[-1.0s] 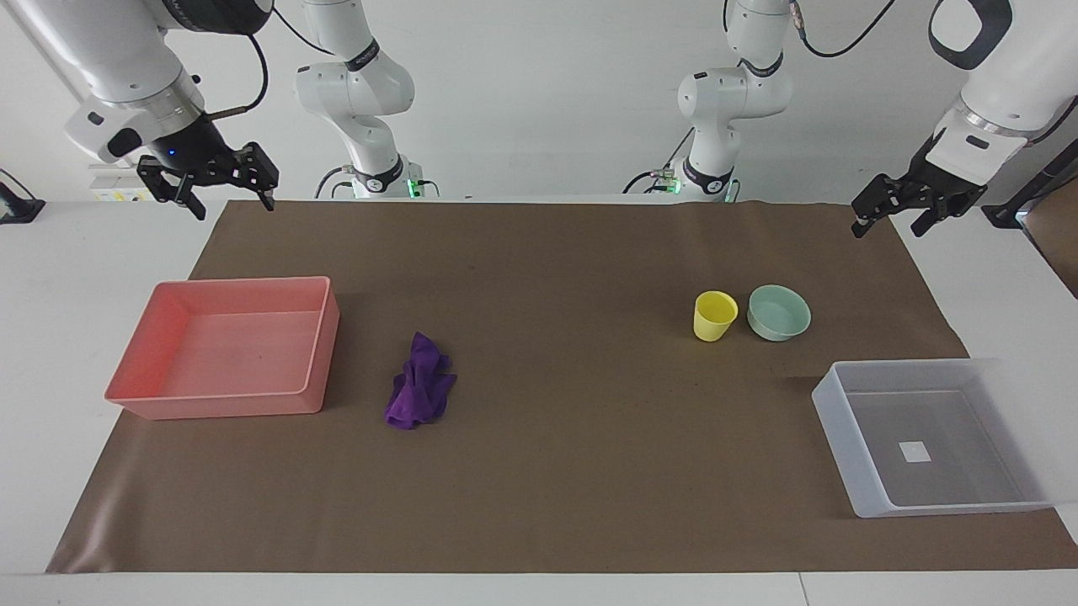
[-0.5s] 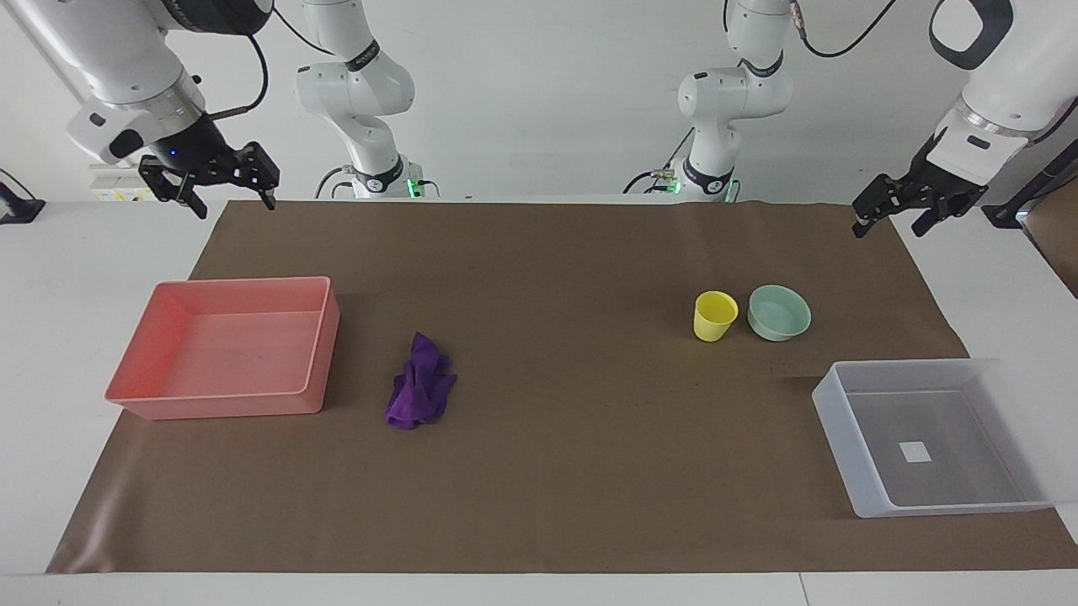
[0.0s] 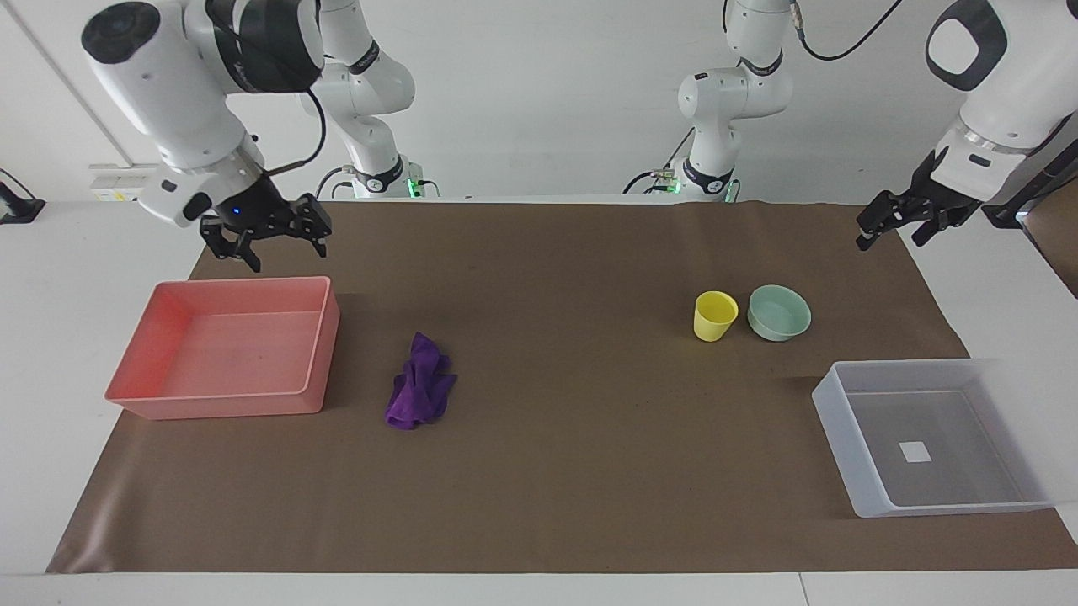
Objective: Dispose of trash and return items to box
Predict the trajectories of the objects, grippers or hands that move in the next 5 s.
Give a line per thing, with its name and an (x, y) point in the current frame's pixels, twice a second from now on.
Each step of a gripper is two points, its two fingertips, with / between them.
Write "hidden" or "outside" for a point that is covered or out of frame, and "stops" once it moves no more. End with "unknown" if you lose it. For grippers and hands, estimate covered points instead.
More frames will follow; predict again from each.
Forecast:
purple cloth: (419, 384) (419, 384) (419, 384) (417, 388) (403, 363) (309, 298) (232, 299) (250, 331) (263, 346) stops
mint green bowl: (778, 313) (778, 313) (778, 313) (776, 313) (773, 316) (814, 299) (912, 371) (901, 433) stops
robot's left gripper: (864, 247)/(915, 243) (804, 288)/(848, 280) (781, 308)/(820, 299) (781, 318)/(803, 313) (794, 313)/(795, 313) (841, 292)/(842, 291) (933, 356)/(934, 355) (917, 421)/(918, 421) (921, 427)/(925, 424) (926, 432)/(949, 414) (895, 339)/(934, 325)
robot's right gripper: (261, 268)/(322, 255) (352, 359)/(407, 347) (386, 392)/(434, 382) (408, 391)/(427, 386) (402, 358)/(407, 357) (304, 298)/(309, 297) (230, 299)/(235, 299) (248, 332)/(254, 332) (228, 337)/(269, 333) (244, 315)/(297, 309) (247, 272)/(304, 267)

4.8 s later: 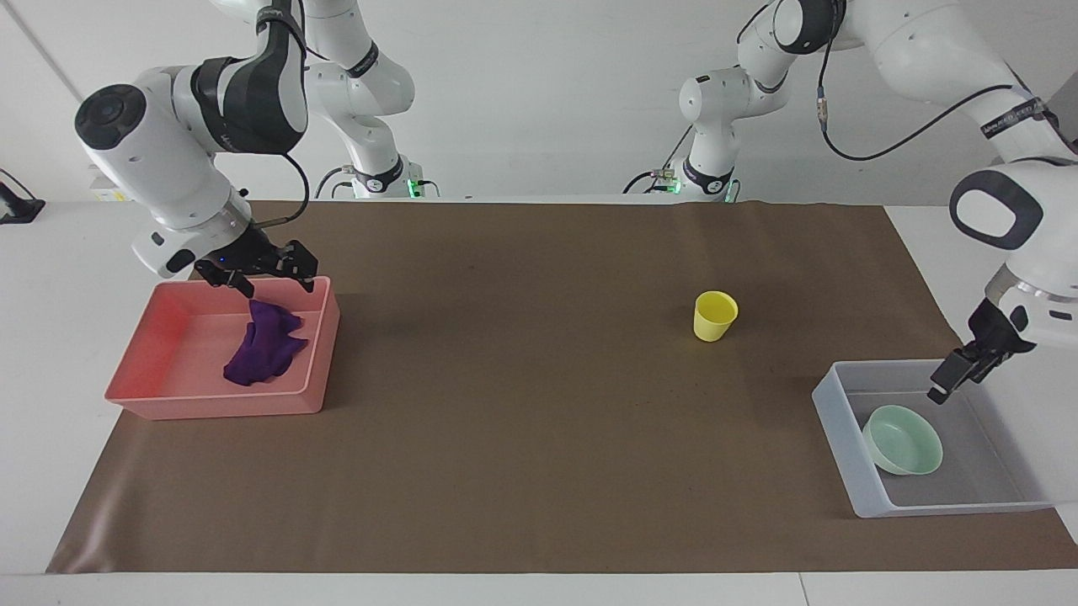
yellow cup: (714, 315) (714, 315) (714, 315) (721, 318) (791, 324) (899, 363) (918, 416) (909, 425) stops
robot's left gripper: (936, 395)/(971, 376) (758, 293)/(804, 288) (725, 309)/(766, 304) (735, 313)/(740, 312) (778, 311)/(779, 311) (954, 344)/(954, 344) (934, 406)/(934, 405) (921, 416)/(928, 411) (902, 397)/(941, 381) (857, 292)/(906, 285) unknown
robot's right gripper: (253, 292)/(308, 287) (231, 228)/(290, 221) (207, 207)/(271, 197) stops

